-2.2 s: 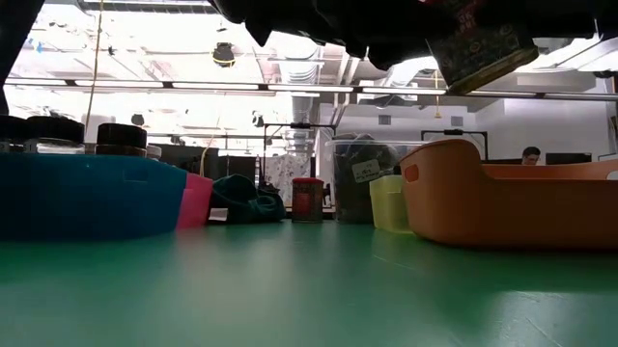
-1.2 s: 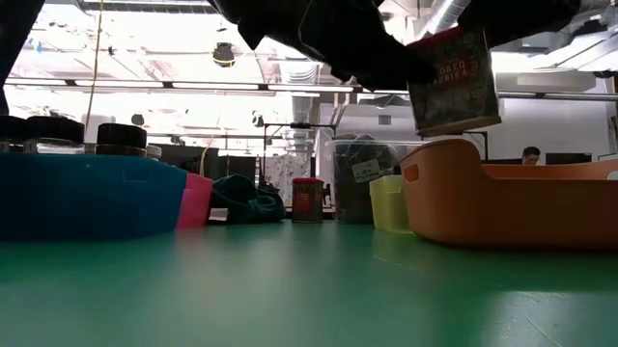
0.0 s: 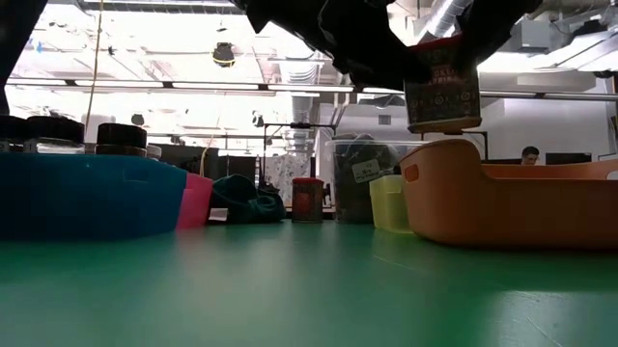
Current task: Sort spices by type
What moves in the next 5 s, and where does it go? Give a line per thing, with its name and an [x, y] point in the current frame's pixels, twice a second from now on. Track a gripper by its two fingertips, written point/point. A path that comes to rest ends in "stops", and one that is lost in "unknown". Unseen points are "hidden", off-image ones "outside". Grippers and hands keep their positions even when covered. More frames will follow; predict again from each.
red-lidded paprika tin: [442, 85] [444, 84] [453, 85] [494, 92] [523, 102] [470, 131] [514, 152] [558, 173] [554, 190] [557, 194] [558, 195]
orange plastic bin: [521, 198] [521, 198] [521, 198] [521, 198] [521, 198] [520, 198] [513, 198] [506, 198] stops
robot's left gripper: [424, 91]/[424, 83] [426, 88]/[428, 78] [423, 92]/[427, 84] [410, 76]/[416, 67] [369, 48]/[376, 38] [291, 5]/outside outside outside [270, 7]/outside [269, 9]/outside [276, 82]/[285, 77]
robot's right gripper: [456, 68]/[448, 84] [437, 76]/[431, 87] [443, 78]/[436, 89] [491, 88]/[479, 97] [519, 95]/[513, 101] [427, 117]/[441, 130] [454, 167]/[471, 170] [529, 163]/[552, 161] [526, 163]/[557, 161] [529, 128]/[556, 123] [441, 86]/[461, 85]

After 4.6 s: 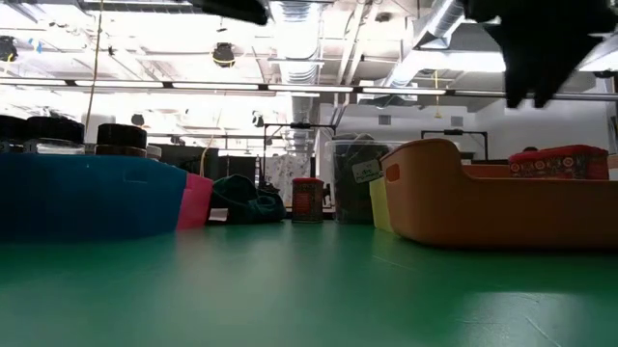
red-lidded paprika tin: [307, 200] [306, 199] [306, 199] [305, 199] [306, 200] [310, 200] [307, 196] [303, 156] [322, 118] [350, 86] [357, 75]
robot's left gripper: [269, 19]/[266, 14] [280, 106]/[292, 103] [298, 156]/[321, 157] [302, 177]/[329, 180] [304, 182]/[330, 184] [295, 185]/[318, 191] [302, 186]/[313, 189] [293, 152]/[297, 152] [318, 115]/[309, 117] [351, 69]/[352, 71] [351, 62]/[354, 65]
robot's right gripper: [514, 112]/[539, 110] [438, 90]/[456, 87] [433, 43]/[448, 42] [446, 25]/[458, 25] [450, 25]/[461, 24] [450, 24]/[461, 24] [451, 25]/[461, 25] [455, 40]/[458, 44] [421, 44]/[413, 51] [397, 24]/[388, 33] [383, 11]/[380, 21]

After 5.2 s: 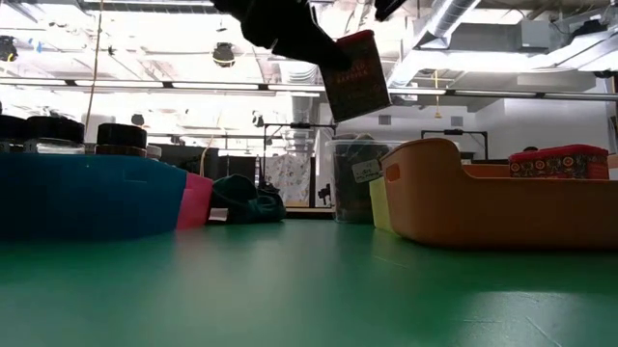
red-lidded paprika tin: [354, 76] [350, 79] [349, 76] [352, 72] [355, 68] [354, 67] [351, 67] [364, 73] [393, 70] [433, 56] [461, 43]
robot's left gripper: [349, 64]/[349, 69] [346, 61]/[345, 70] [345, 60]/[345, 68] [347, 56]/[346, 64] [350, 50]/[350, 57] [350, 50]/[350, 57] [350, 48]/[352, 54] [344, 59]/[348, 68] [340, 66]/[346, 75] [340, 69]/[347, 78] [338, 78]/[345, 87]
robot's right gripper: [375, 13]/[374, 22] [358, 35]/[355, 37] [350, 40]/[349, 39] [350, 45]/[348, 43] [351, 48]/[349, 47] [354, 51]/[352, 49] [350, 49]/[349, 48] [365, 57]/[364, 55] [393, 52]/[389, 51] [434, 41]/[429, 41] [461, 1]/[469, 13]

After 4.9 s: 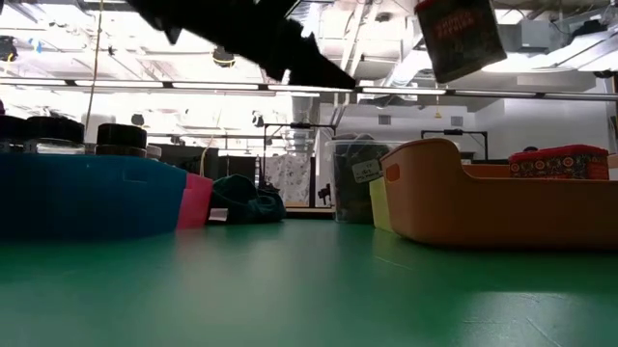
red-lidded paprika tin: [460, 35] [464, 76] [472, 133] [479, 179] [481, 193] stops
robot's left gripper: [346, 78]/[353, 85] [274, 12]/[275, 5] outside outside outside outside [159, 31]/[137, 7] [163, 77]/[144, 59] [167, 92]/[148, 75] [166, 97]/[148, 79] [166, 98]/[148, 81]
robot's right gripper: [458, 9]/[464, 18] [480, 39]/[494, 47] [457, 104]/[482, 111] [464, 152]/[497, 159] [456, 71]/[481, 85] [423, 33]/[426, 61] [452, 52]/[449, 80] [484, 45]/[478, 73] [490, 65]/[486, 90] [492, 78]/[488, 100] [492, 78]/[488, 100]

